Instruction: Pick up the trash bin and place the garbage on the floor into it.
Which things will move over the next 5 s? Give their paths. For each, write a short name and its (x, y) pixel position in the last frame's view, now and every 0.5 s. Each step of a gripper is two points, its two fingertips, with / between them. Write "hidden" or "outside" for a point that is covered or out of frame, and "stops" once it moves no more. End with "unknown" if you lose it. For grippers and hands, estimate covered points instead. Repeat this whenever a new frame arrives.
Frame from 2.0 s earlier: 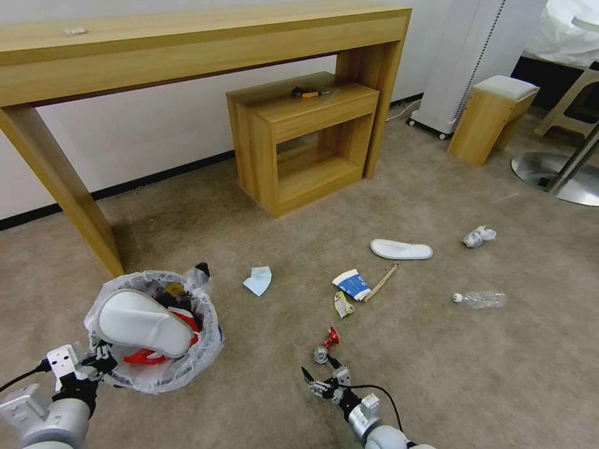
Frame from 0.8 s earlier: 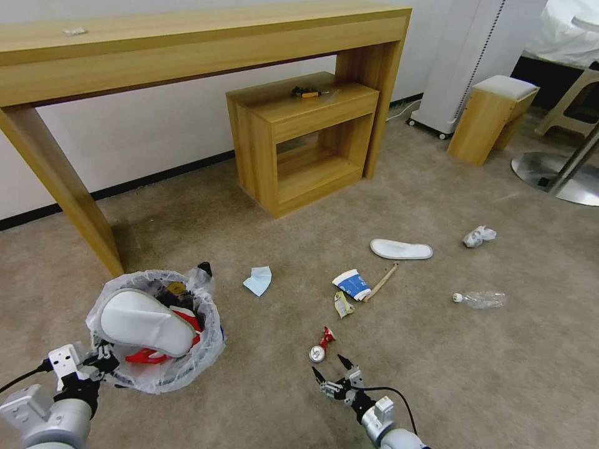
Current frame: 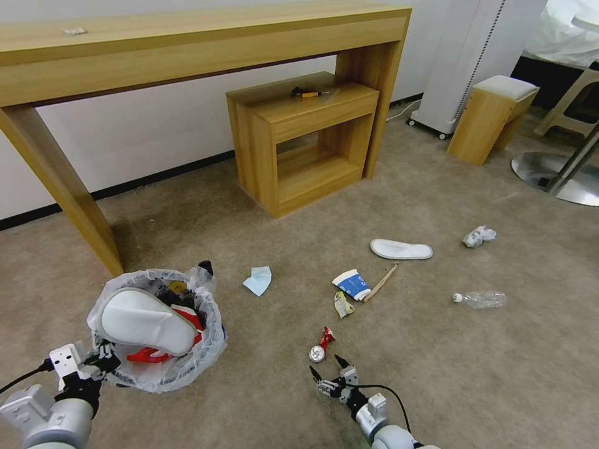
trash bin with plastic liner: (157, 329) (156, 328) (156, 330) (158, 330) (160, 329) (161, 329) (161, 329) (160, 334) (162, 344) (167, 349) (168, 349)
crushed red can: (322, 345) (322, 345) (322, 345) (320, 344) (319, 343) (318, 344) (317, 344) (325, 338) (336, 319) (325, 295) (292, 281)
robot's left gripper: (115, 333)/(115, 333) (114, 332)/(114, 332) (115, 334)/(115, 334) (116, 333)/(116, 333) (118, 332)/(118, 332) (119, 333)/(119, 333) (119, 333)/(119, 333) (116, 338)/(116, 338) (120, 351)/(120, 351) (127, 355)/(127, 355) (128, 357)/(128, 357)
robot's right gripper: (335, 357)/(311, 368) (328, 355)/(304, 366) (331, 348)/(307, 358) (327, 347)/(307, 355) (323, 348)/(310, 354) (323, 348)/(314, 353) (320, 350)/(316, 352) (324, 344)/(320, 345) (344, 325)/(340, 327) (336, 285)/(333, 288) (306, 253)/(302, 256)

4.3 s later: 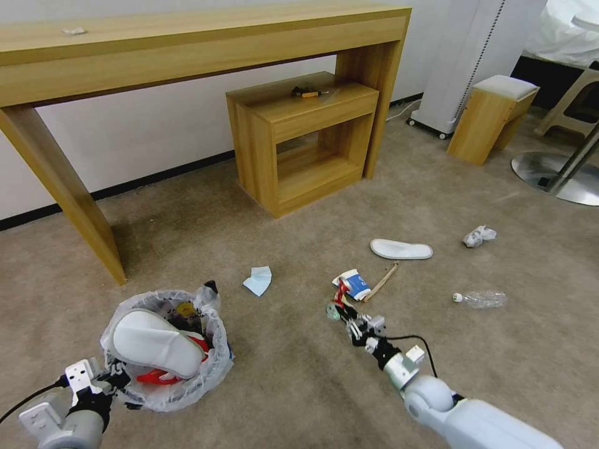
trash bin with plastic liner: (167, 349) (168, 349) (169, 350) (170, 349) (169, 342) (170, 337) (174, 335) (177, 336) (175, 337) (170, 337) (164, 326)
crushed red can: (338, 300) (305, 286) (272, 272) (238, 266) (200, 289) (177, 307) (177, 311) (193, 334) (198, 352) (191, 350) (185, 340)
robot's left gripper: (127, 355)/(127, 355) (129, 357)/(129, 356) (131, 357)/(131, 357) (130, 352)/(131, 352) (130, 349)/(130, 348) (131, 341)/(131, 341) (135, 340)/(135, 340) (138, 340)/(138, 340) (134, 342)/(135, 342) (129, 343)/(129, 343) (121, 334)/(121, 334)
robot's right gripper: (339, 299)/(335, 302) (323, 260)/(320, 262) (284, 258)/(280, 262) (240, 277)/(236, 282) (196, 303)/(192, 310) (186, 318)/(183, 325) (187, 318)/(183, 324) (197, 310)/(188, 325) (212, 296)/(189, 336) (221, 249)/(191, 282) (307, 210)/(277, 224)

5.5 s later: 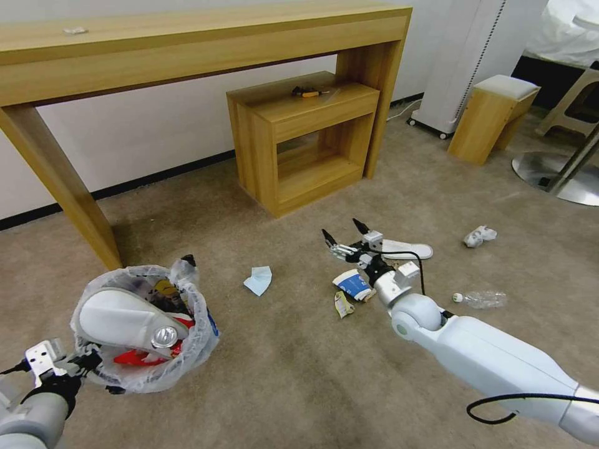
yellow wrapper: (343, 305) (343, 305) (343, 305) (343, 305) (344, 312) (345, 318) (346, 325) (347, 334) (347, 343) stops
robot's right gripper: (355, 221)/(325, 232) (386, 238)/(355, 248) (393, 260)/(362, 271) (394, 266)/(363, 276) (393, 265)/(362, 276) (392, 264)/(361, 275) (391, 263)/(361, 274) (390, 262)/(361, 273) (390, 263)/(360, 275) (399, 261)/(368, 273) (417, 298)/(388, 314)

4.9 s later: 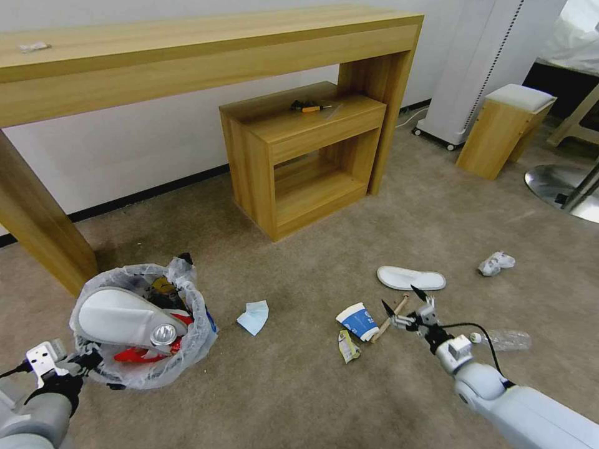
trash bin with plastic liner: (144, 325) (146, 325) (149, 324) (151, 323) (152, 323) (153, 319) (154, 317) (155, 317) stops
crushed red can: (168, 338) (169, 339) (172, 338) (174, 337) (176, 337) (177, 333) (178, 331) (179, 332) stops
yellow wrapper: (348, 347) (348, 347) (348, 347) (348, 347) (348, 347) (348, 347) (344, 344) (335, 339) stops
robot's left gripper: (102, 335)/(102, 335) (104, 335)/(104, 335) (106, 334)/(106, 334) (108, 333)/(108, 333) (110, 333)/(110, 333) (110, 330)/(111, 330) (111, 326)/(112, 326) (113, 328)/(113, 328) stops
robot's right gripper: (413, 289)/(384, 305) (419, 316)/(391, 333) (413, 343)/(384, 360) (402, 356)/(374, 371) (381, 351)/(355, 368) (373, 347)/(348, 364) (361, 352)/(336, 369) (344, 348)/(319, 363) (355, 344)/(330, 358) (355, 341)/(329, 354) (351, 339)/(325, 352)

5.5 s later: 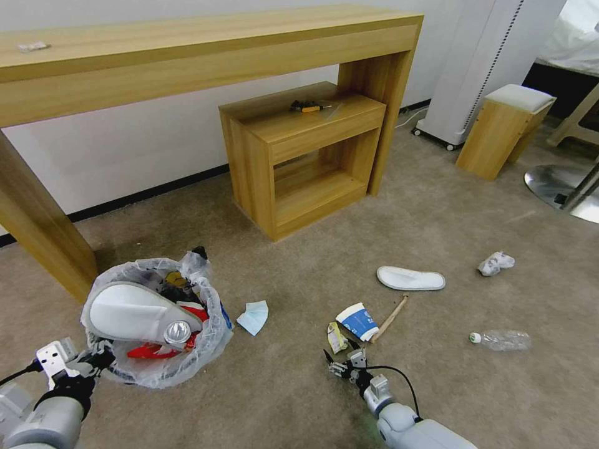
trash bin with plastic liner: (157, 321) (157, 323) (159, 324) (160, 328) (162, 334) (167, 342) (172, 349) stops
crushed red can: (182, 336) (182, 338) (183, 339) (183, 343) (184, 348) (189, 356) (193, 364) stops
yellow wrapper: (337, 338) (332, 339) (328, 338) (333, 334) (335, 324) (333, 289) (330, 254) (296, 235) (243, 256) (217, 282) (208, 299)
robot's left gripper: (114, 330)/(114, 330) (115, 333)/(115, 333) (116, 334)/(116, 334) (117, 337)/(118, 337) (123, 344)/(124, 344) (130, 351)/(130, 351) stops
robot's right gripper: (347, 340)/(325, 351) (340, 342)/(332, 346) (338, 343)/(334, 345) (336, 339)/(335, 340) (352, 332)/(352, 332) (354, 310)/(354, 310) (350, 280)/(350, 281) (312, 238)/(312, 238) (260, 264)/(259, 264) (224, 305)/(223, 305) (222, 331)/(222, 331)

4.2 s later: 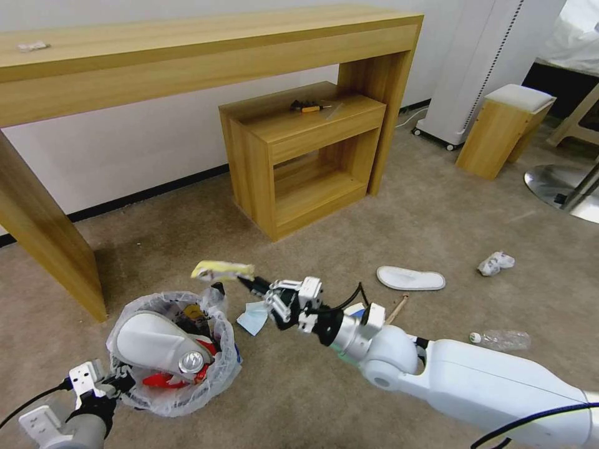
trash bin with plastic liner: (174, 353) (174, 352) (174, 351) (174, 349) (174, 349) (175, 348) (176, 347) (177, 346) (178, 348) (171, 347) (157, 342)
crushed red can: (195, 367) (195, 366) (195, 365) (195, 363) (195, 363) (196, 362) (197, 361) (197, 360) (197, 362) (192, 361) (178, 356)
yellow wrapper: (223, 271) (214, 289) (205, 306) (199, 320) (197, 329) (195, 333) (197, 343) (201, 364) (204, 368) (200, 364) (187, 359)
robot's left gripper: (132, 357)/(133, 357) (130, 356)/(130, 355) (132, 353)/(132, 353) (132, 352)/(132, 352) (133, 350)/(133, 350) (134, 349)/(134, 349) (135, 348)/(135, 347) (136, 347)/(136, 347) (136, 350)/(136, 350) (130, 350)/(130, 350) (112, 345)/(112, 345)
robot's right gripper: (239, 281)/(239, 281) (220, 319)/(220, 319) (221, 329)/(221, 329) (216, 320)/(216, 320) (214, 336)/(214, 336) (211, 333)/(211, 333) (211, 339)/(210, 339) (214, 332)/(204, 354) (222, 314)/(200, 363) (236, 239)/(202, 273) (324, 214)/(291, 230)

